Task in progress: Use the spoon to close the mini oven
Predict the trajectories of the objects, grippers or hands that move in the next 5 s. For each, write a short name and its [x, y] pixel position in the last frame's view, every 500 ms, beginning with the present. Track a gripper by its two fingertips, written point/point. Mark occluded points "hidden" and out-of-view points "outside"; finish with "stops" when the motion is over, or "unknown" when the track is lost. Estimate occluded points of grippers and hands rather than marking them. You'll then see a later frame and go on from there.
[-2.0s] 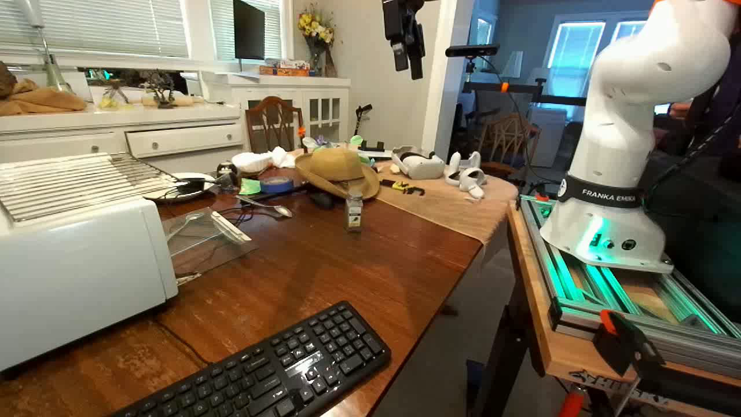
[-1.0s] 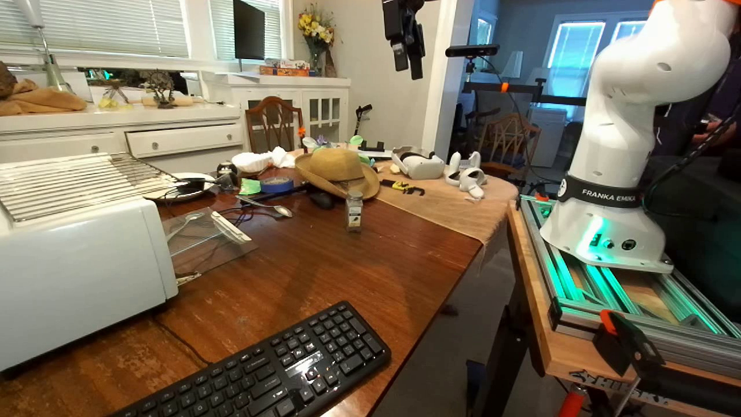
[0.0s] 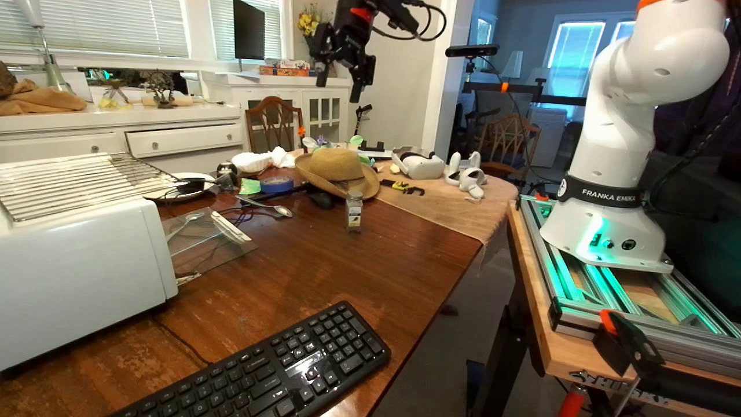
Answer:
gripper: [352, 104]/[321, 90] [317, 146]/[282, 137] [311, 146]/[277, 135] [297, 183]/[264, 173] [288, 198]/[257, 188] [294, 199]/[264, 193] [290, 201]/[265, 205] [290, 206]/[263, 213] [274, 194]/[249, 202] [266, 195]/[245, 207] [272, 192]/[253, 202]

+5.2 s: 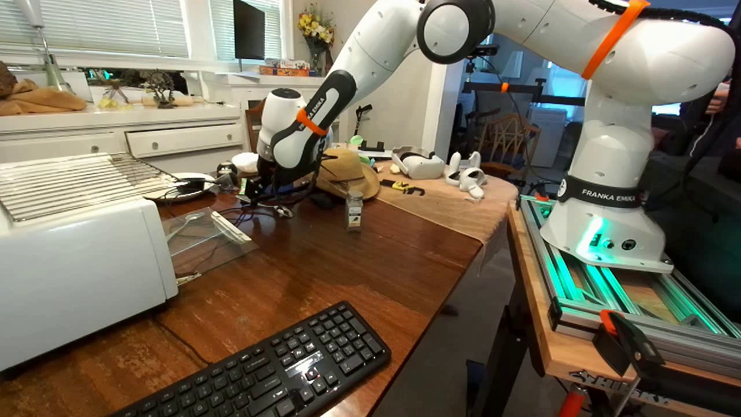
metal spoon: [267, 206] [267, 206] [268, 206] [272, 207] [269, 200] [265, 193] [275, 186] [289, 167] [290, 178] [289, 190] [294, 198]
gripper: [273, 194]/[254, 205] [273, 202]/[259, 211] [272, 205]/[262, 211] [272, 210]/[270, 211] [268, 195]/[265, 196] [266, 194]/[263, 194] [277, 200]/[274, 200] [291, 173]/[289, 173] [293, 187]/[291, 188] [294, 192]/[292, 192] [308, 204]/[309, 204]

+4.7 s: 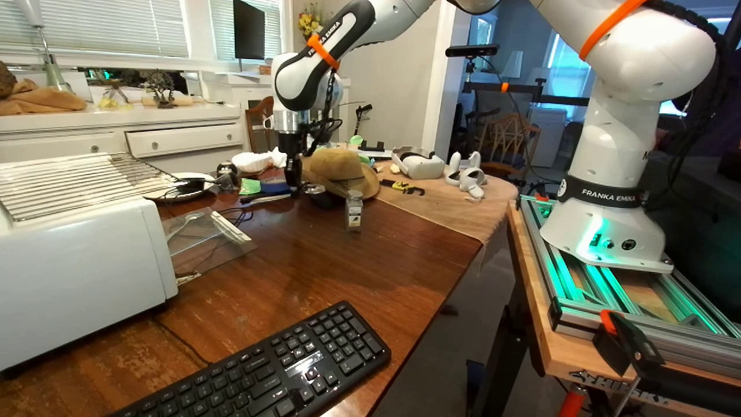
metal spoon: [288, 195] [299, 200] [310, 206] [286, 217] [289, 234] stops
gripper: [296, 198]/[296, 199] [325, 205]/[325, 205] [318, 206]/[319, 206] [292, 218]/[293, 219] [276, 224]/[276, 225] [276, 223]/[277, 227] [288, 220]/[290, 223] [303, 234]/[309, 237] [306, 237]/[312, 240] [305, 229]/[311, 231] [296, 227]/[300, 231]

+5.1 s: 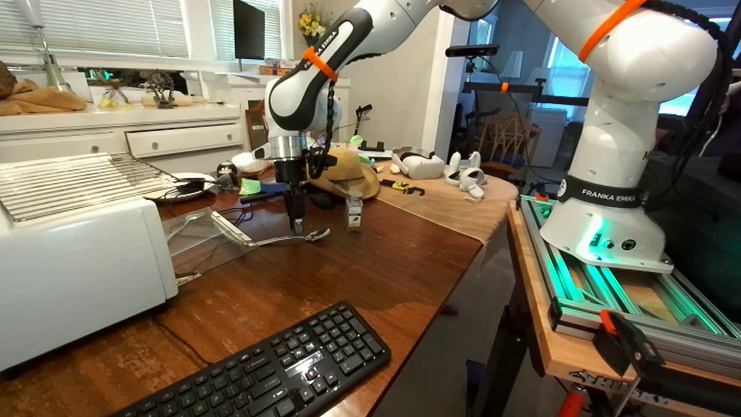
metal spoon: [293, 237] [293, 238] [291, 240] [290, 239] [298, 225] stops
gripper: [296, 230]/[300, 234] [299, 239]/[303, 243] [297, 241]/[298, 243] [294, 244]/[294, 244] [311, 215]/[311, 215] [321, 204]/[322, 204] [300, 206]/[300, 206] [299, 209]/[297, 211] [299, 211]/[296, 212] [305, 221]/[301, 222] [305, 233]/[302, 233]

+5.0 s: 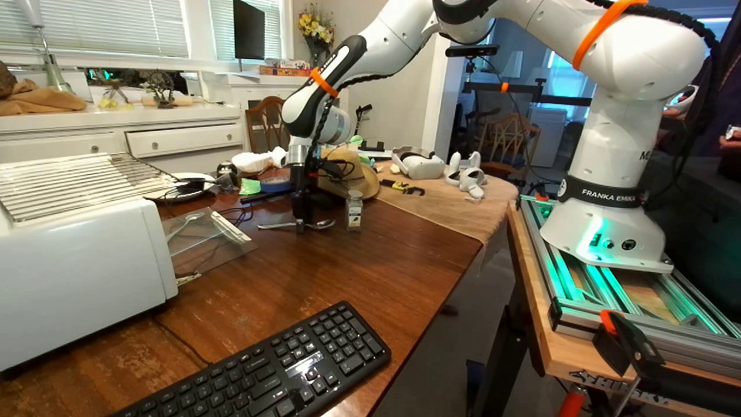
metal spoon: [299, 225] [296, 225] [299, 211] [312, 195] [328, 206] [330, 217] [318, 229] [302, 239] [274, 238] [245, 227] [227, 211]
glass mini oven door: [206, 241] [206, 241] [206, 241] [206, 241] [206, 241] [206, 241] [206, 241] [206, 240] [203, 236] [197, 229] [186, 221]
gripper: [305, 233]/[302, 233] [302, 234]/[302, 234] [296, 219]/[296, 219] [327, 197]/[327, 196] [352, 208]/[353, 207] [345, 216]/[346, 215] [331, 234]/[331, 233] [312, 246]/[313, 245] [285, 249]/[286, 248] [256, 230]/[257, 230] [241, 212]/[242, 212]

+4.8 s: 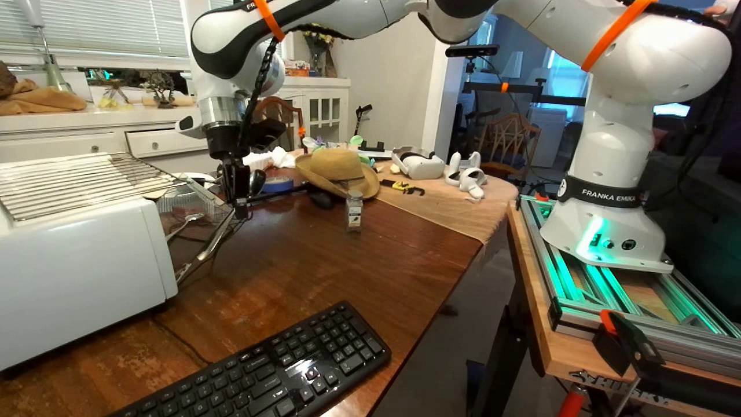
metal spoon: [233, 221] [219, 196] [210, 178] [220, 177] [229, 184] [223, 184] [215, 194] [231, 233] [280, 207] [311, 203] [314, 212]
glass mini oven door: [190, 224] [180, 218] [167, 216] [162, 215] [161, 215] [159, 215] [150, 215] stops
gripper: [244, 219]/[244, 219] [234, 195]/[235, 194] [218, 173]/[219, 174] [235, 169]/[236, 169] [245, 187]/[246, 187] [240, 189]/[241, 189] [223, 200]/[225, 201] [216, 233]/[218, 233] [273, 197]/[273, 198] [300, 203]/[299, 203] [322, 207]/[319, 211]

